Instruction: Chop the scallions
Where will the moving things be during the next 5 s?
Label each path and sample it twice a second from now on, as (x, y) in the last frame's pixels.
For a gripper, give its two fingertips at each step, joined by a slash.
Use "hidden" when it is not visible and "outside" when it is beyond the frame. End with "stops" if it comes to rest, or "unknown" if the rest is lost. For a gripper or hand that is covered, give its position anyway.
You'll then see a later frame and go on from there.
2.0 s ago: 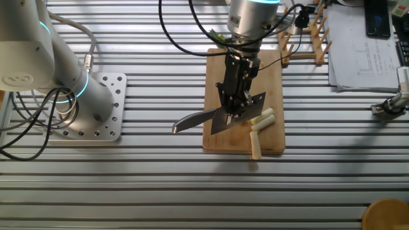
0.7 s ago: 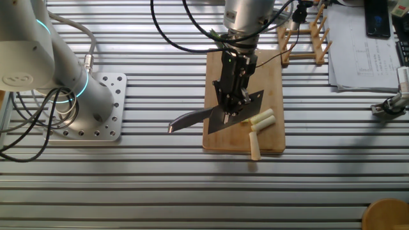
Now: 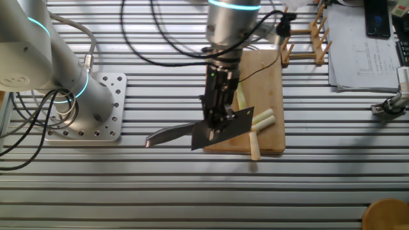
steel cleaver: (206, 130) (206, 132) (212, 127) (215, 125) (216, 125) (217, 125) (217, 131) (215, 141) (215, 147) (215, 152) (214, 153)
gripper: (215, 137)/(215, 137) (211, 141)/(211, 142) (217, 137)/(217, 137) (220, 133)/(221, 134) (220, 133)/(220, 133) (220, 133)/(220, 133) (220, 138)/(220, 138) (219, 150)/(219, 150) (217, 156)/(218, 157) (217, 159)/(217, 160) (217, 161)/(217, 161)

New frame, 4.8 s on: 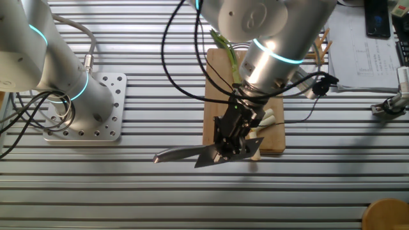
steel cleaver: (213, 153) (215, 154) (215, 155) (216, 156) (218, 156) (224, 151) (224, 148) (222, 140) (221, 132) (221, 120) (221, 112)
tapered white scallion piece: (255, 146) (255, 146) (255, 146) (255, 146) (251, 149) (228, 160) (194, 165) (186, 166) stops
gripper: (216, 160)/(217, 160) (217, 162)/(217, 162) (218, 162)/(218, 163) (218, 163)/(219, 163) (221, 163)/(221, 163) (226, 158)/(226, 158) (226, 156)/(226, 156) (225, 148)/(225, 148) (225, 138)/(225, 139) (224, 121)/(224, 122) (224, 115)/(224, 116)

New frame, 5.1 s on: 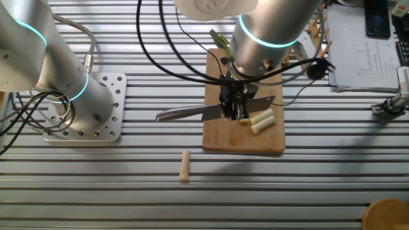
steel cleaver: (220, 110) (222, 103) (228, 100) (231, 101) (238, 96) (253, 86) (260, 81) (253, 84) (248, 86) (248, 86) (245, 83)
gripper: (223, 114)/(224, 114) (225, 107)/(226, 107) (232, 105)/(232, 105) (232, 105)/(232, 106) (239, 102)/(239, 102) (253, 93)/(253, 94) (262, 84)/(262, 84) (254, 89)/(254, 89) (250, 91)/(250, 92) (249, 91)/(249, 91) (246, 88)/(246, 88)

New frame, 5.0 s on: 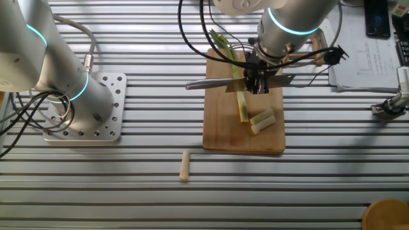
steel cleaver: (245, 83) (244, 86) (242, 86) (242, 87) (242, 88) (243, 88) (243, 88) (243, 88) (242, 88) (238, 90) (235, 91)
gripper: (246, 88)/(246, 88) (245, 91)/(245, 91) (243, 91)/(243, 91) (243, 92)/(243, 93) (244, 91)/(244, 91) (244, 91)/(244, 91) (244, 91)/(244, 92) (245, 92)/(245, 92) (243, 93)/(243, 94) (240, 94)/(241, 95) (237, 96)/(237, 96)

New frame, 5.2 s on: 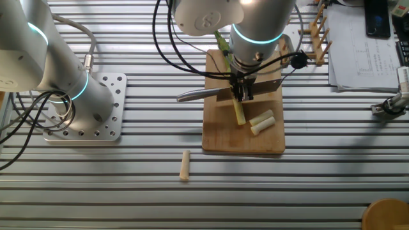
steel cleaver: (234, 91) (241, 93) (245, 94) (246, 93) (246, 94) (239, 98) (236, 99) (240, 99) (247, 98) (249, 97) (244, 98)
long leafy scallion: (231, 77) (233, 79) (234, 80) (236, 80) (236, 81) (231, 84) stops
gripper: (236, 96)/(236, 96) (238, 97)/(239, 97) (247, 97)/(247, 98) (249, 97)/(249, 97) (248, 98)/(248, 98) (240, 102)/(240, 103) (238, 103)/(238, 103) (244, 103)/(244, 103) (253, 102)/(253, 102) (251, 102)/(251, 103) (245, 103)/(245, 103)

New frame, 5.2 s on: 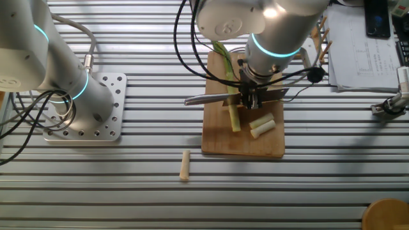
steel cleaver: (242, 98) (239, 100) (241, 100) (250, 99) (254, 98) (251, 99) (246, 100) (240, 102) (237, 103) (240, 103) (245, 102)
gripper: (243, 103)/(243, 103) (241, 104)/(241, 105) (243, 104)/(243, 105) (252, 103)/(252, 103) (256, 102)/(256, 103) (253, 103)/(253, 103) (248, 103)/(248, 103) (238, 106)/(238, 107) (238, 107)/(238, 107) (241, 107)/(241, 107) (248, 106)/(248, 106)

